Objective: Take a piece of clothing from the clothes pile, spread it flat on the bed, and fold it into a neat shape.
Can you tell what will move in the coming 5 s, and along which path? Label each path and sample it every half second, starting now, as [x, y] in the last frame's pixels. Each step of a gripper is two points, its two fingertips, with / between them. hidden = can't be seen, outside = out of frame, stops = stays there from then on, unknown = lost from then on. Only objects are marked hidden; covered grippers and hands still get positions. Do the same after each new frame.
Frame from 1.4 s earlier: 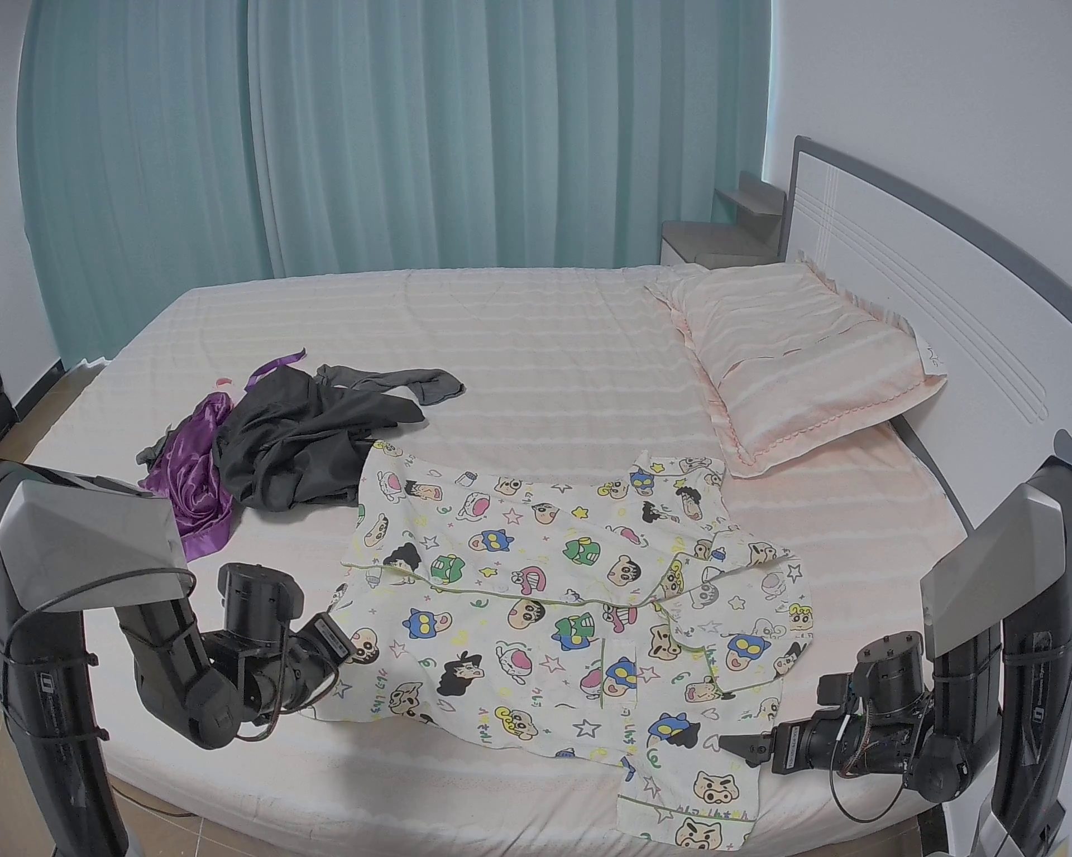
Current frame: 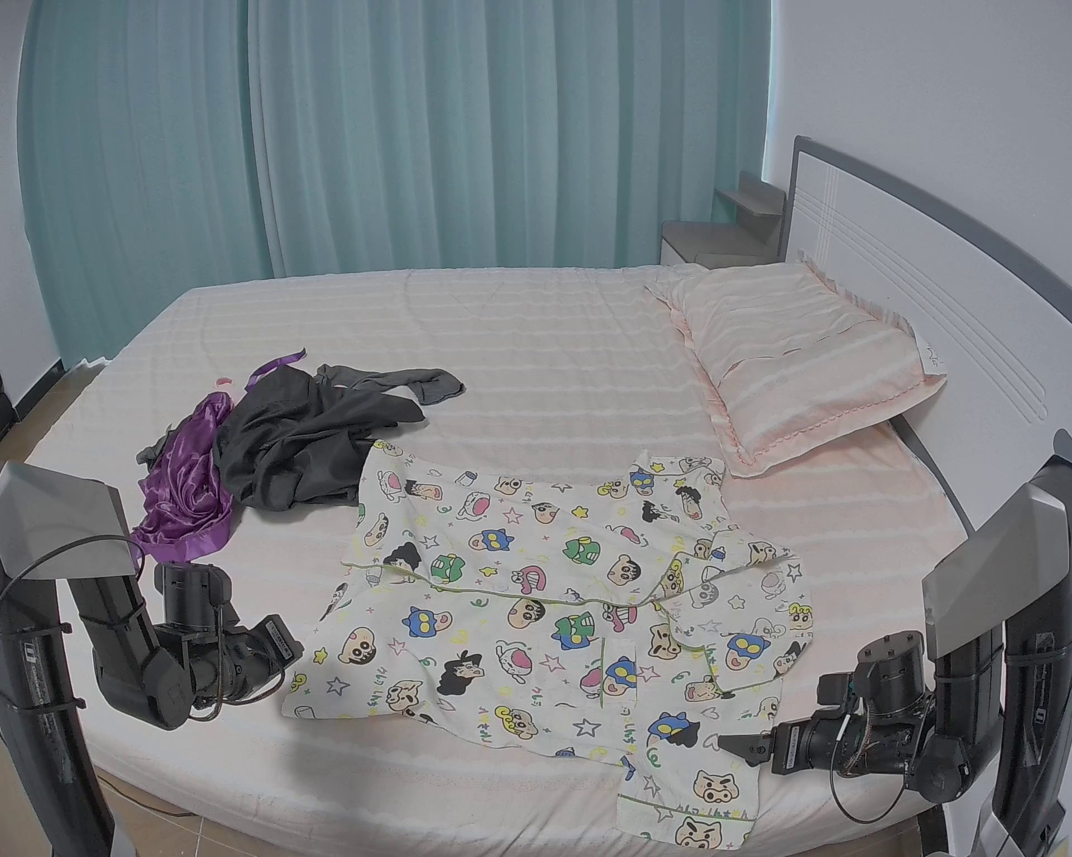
robot's left gripper: [298, 649]/[301, 646] [277, 654]/[328, 621] [299, 656]/[342, 635] [322, 650]/[324, 649] [385, 680]/[387, 680] [382, 716]/[426, 715] [367, 709]/[441, 699] [367, 695]/[436, 670] [357, 680]/[412, 633] [298, 647]/[341, 592] [312, 641]/[354, 587]

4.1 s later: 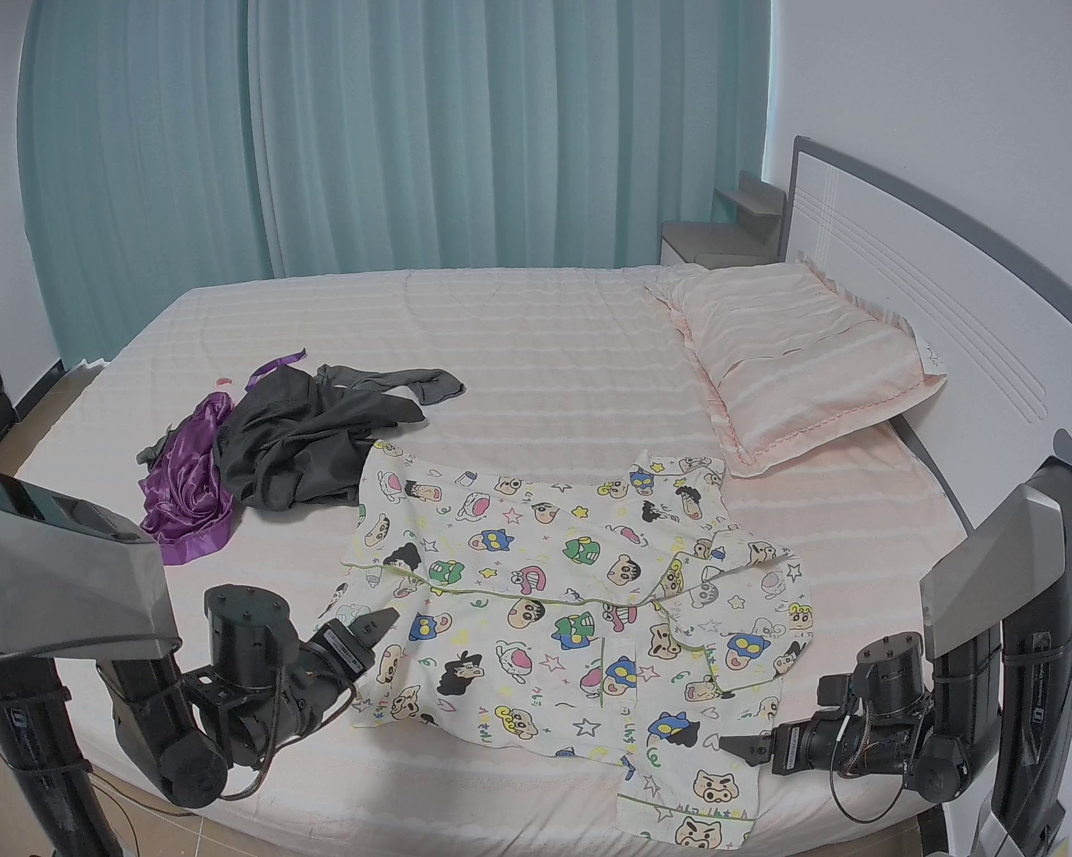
robot's left gripper: [342, 665]/[394, 615] [297, 644]/[339, 589] [324, 643]/[367, 590] [359, 662]/[404, 612] [370, 640]/[391, 616] [394, 628]/[396, 626] [433, 660]/[435, 658] [381, 603]/[383, 600] [330, 603]/[332, 600] [365, 621]/[367, 619] [414, 658]/[417, 657]

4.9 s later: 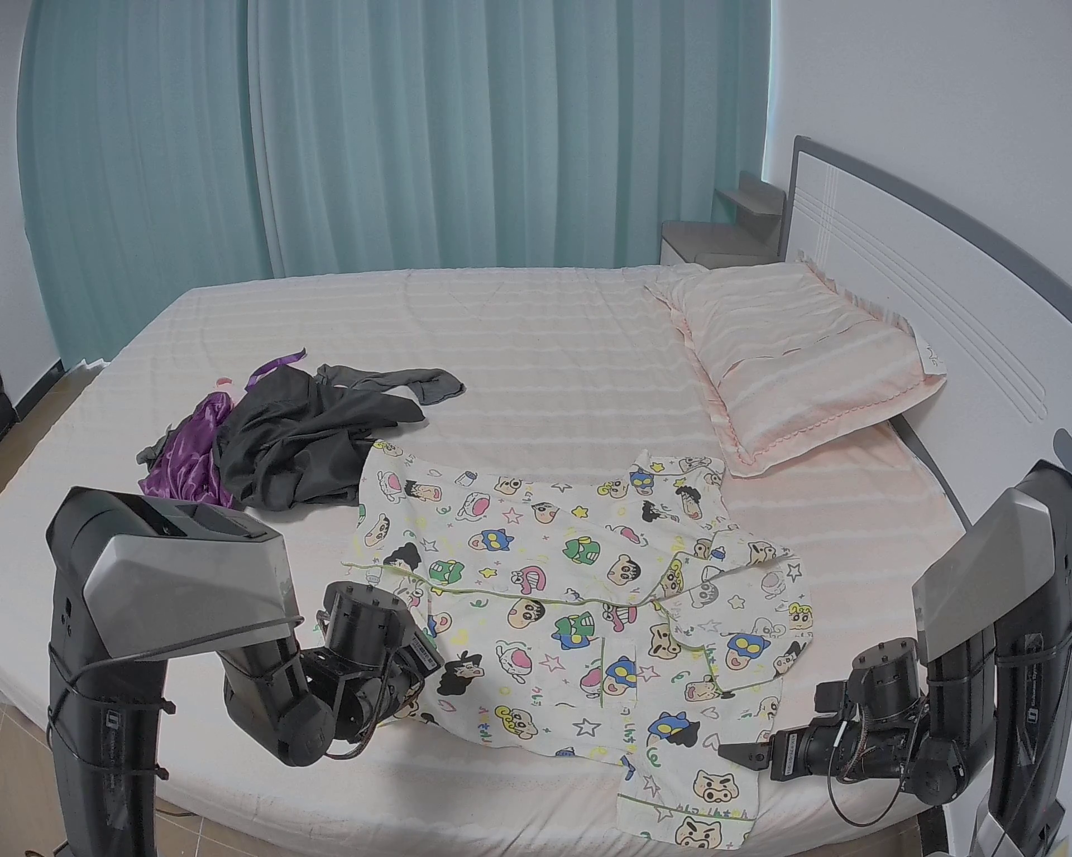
white cartoon-print pajama shirt: [571, 626] [571, 626] [571, 626] [571, 626] [570, 607] [571, 595] [594, 592] [629, 594] [637, 606] [642, 617] [650, 616]
robot's left gripper: [413, 649]/[415, 648] [416, 686]/[419, 685] [399, 684]/[401, 682] [359, 655]/[362, 653] [351, 650]/[354, 648] [342, 642]/[344, 639] [331, 637]/[333, 634] [330, 635]/[332, 632] [337, 640]/[339, 637] [347, 639]/[349, 636] [345, 645]/[347, 642]
robot's right gripper: [723, 749]/[783, 739] [724, 748]/[784, 738] [724, 748]/[784, 738] [725, 748]/[784, 738] [724, 749]/[784, 738] [724, 749]/[784, 738] [724, 748]/[784, 737] [725, 745]/[785, 735] [727, 740]/[787, 730] [763, 711]/[821, 704] [774, 711]/[835, 701]

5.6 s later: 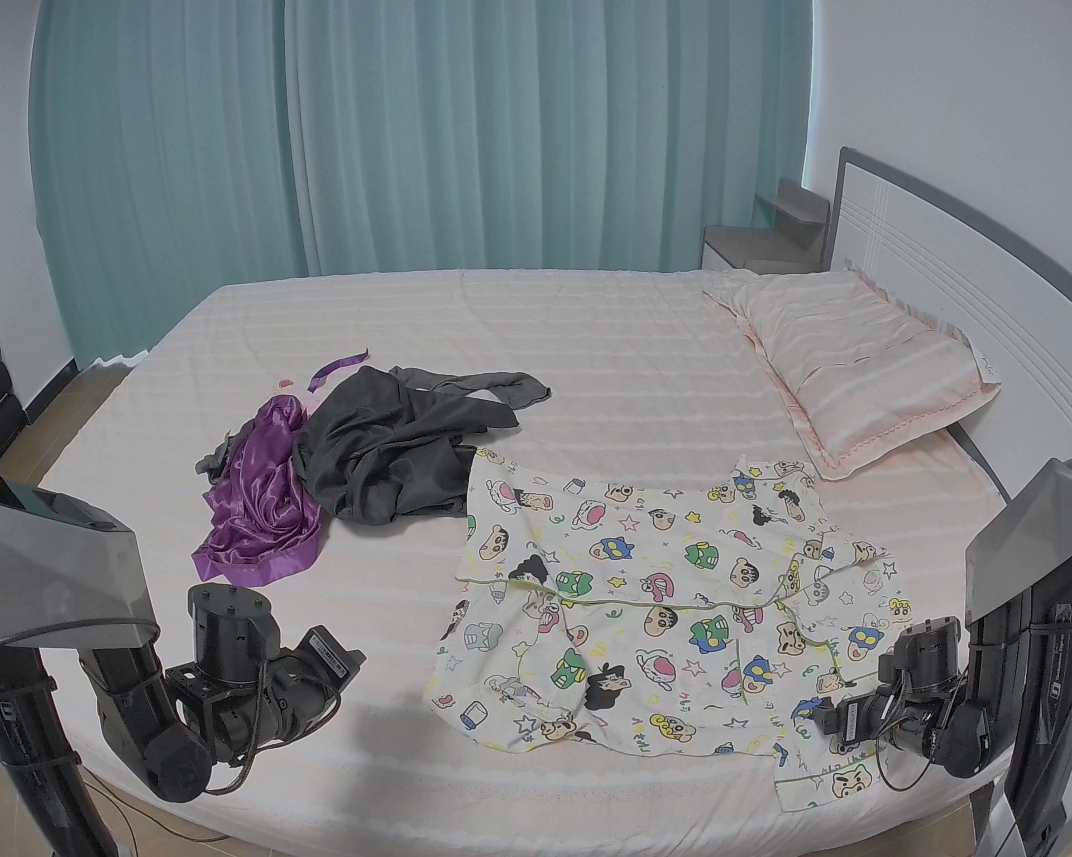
white cartoon-print pajama shirt: [683, 618] [685, 647] stops
robot's left gripper: [359, 657]/[361, 655] [388, 659]/[391, 657] [422, 680]/[487, 646] [467, 683]/[542, 667] [501, 691]/[576, 679] [496, 685]/[571, 688] [522, 689]/[585, 693] [526, 697]/[530, 697] [497, 668]/[501, 668] [460, 645]/[464, 645] [443, 603]/[447, 602]
robot's right gripper: [818, 710]/[885, 694] [843, 703]/[911, 686] [853, 698]/[921, 680] [848, 701]/[916, 682] [843, 704]/[911, 685] stops

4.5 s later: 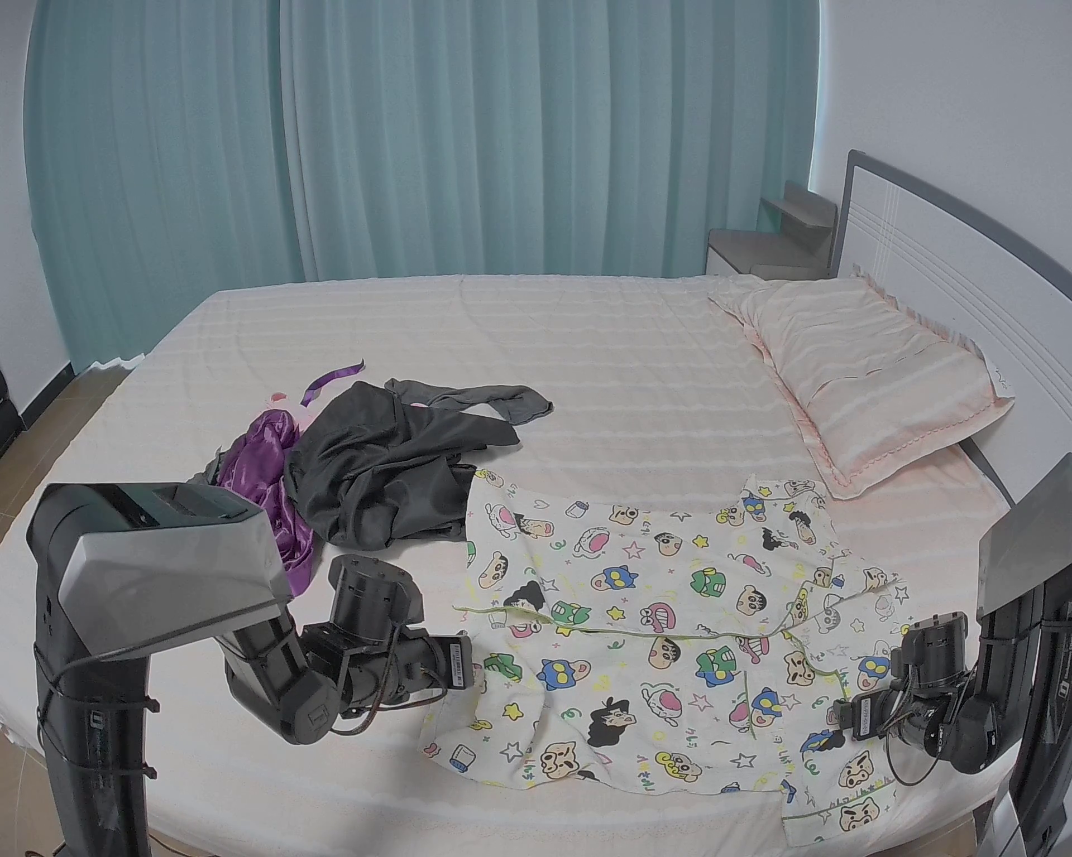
robot's left gripper: [460, 645]/[464, 645] [443, 603]/[447, 602] [442, 586]/[465, 584] [405, 591]/[475, 576] [412, 657]/[482, 654] [429, 669]/[498, 664] [457, 670]/[460, 670] [456, 637]/[459, 636] [441, 622]/[445, 622] [420, 632]/[465, 624] [374, 675]/[447, 653]

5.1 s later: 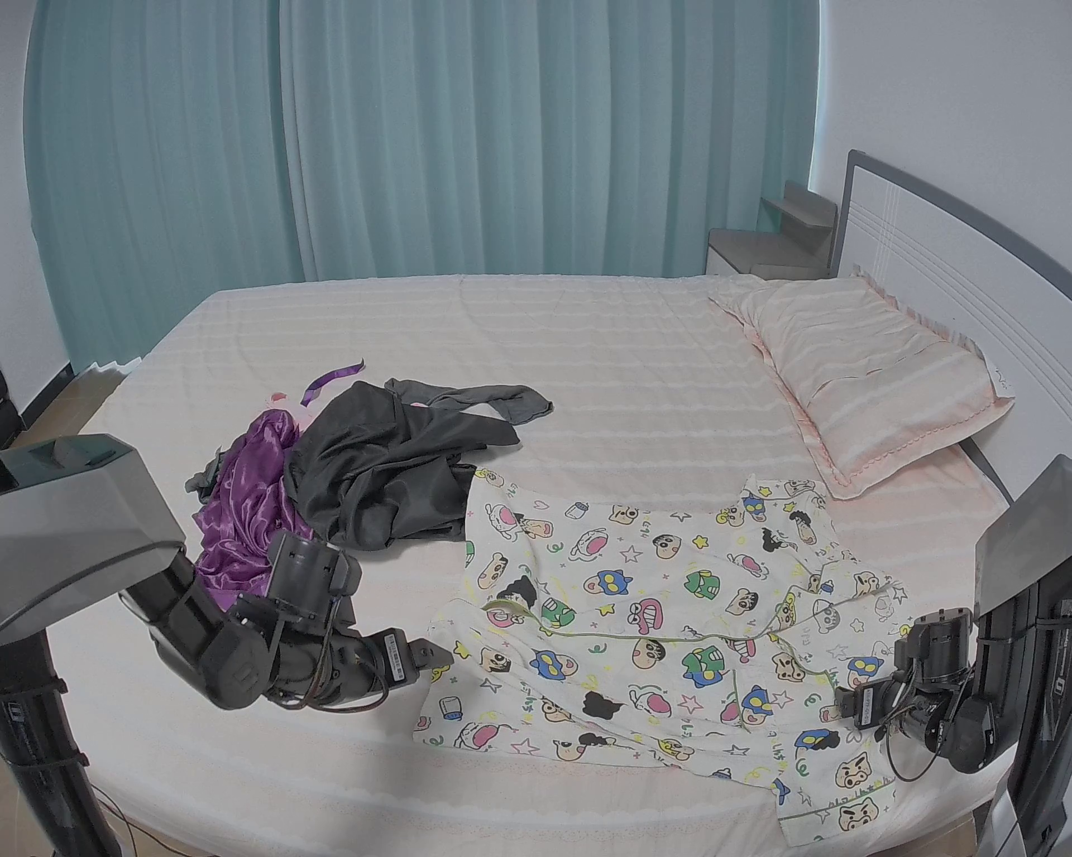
white cartoon-print pajama shirt: [677, 641] [678, 621] [677, 609] [677, 609] [675, 609] [670, 613] [664, 616] [660, 620] stops
robot's left gripper: [374, 681]/[447, 658] [386, 725]/[455, 697] [399, 695]/[471, 683] [418, 682]/[489, 673] [439, 691]/[442, 691] [416, 723]/[420, 722] [411, 744]/[415, 744] [412, 742]/[416, 742] [412, 743]/[415, 743] [412, 743]/[415, 743] [411, 768]/[415, 768]
robot's right gripper: [842, 691]/[910, 675] [848, 661]/[912, 662] [836, 666]/[894, 677] [835, 674]/[893, 685] [833, 691]/[892, 699] [837, 714]/[892, 715] [851, 715]/[903, 711] [865, 743]/[910, 721] [847, 762]/[887, 739] [865, 765]/[867, 764] [883, 790]/[885, 788]

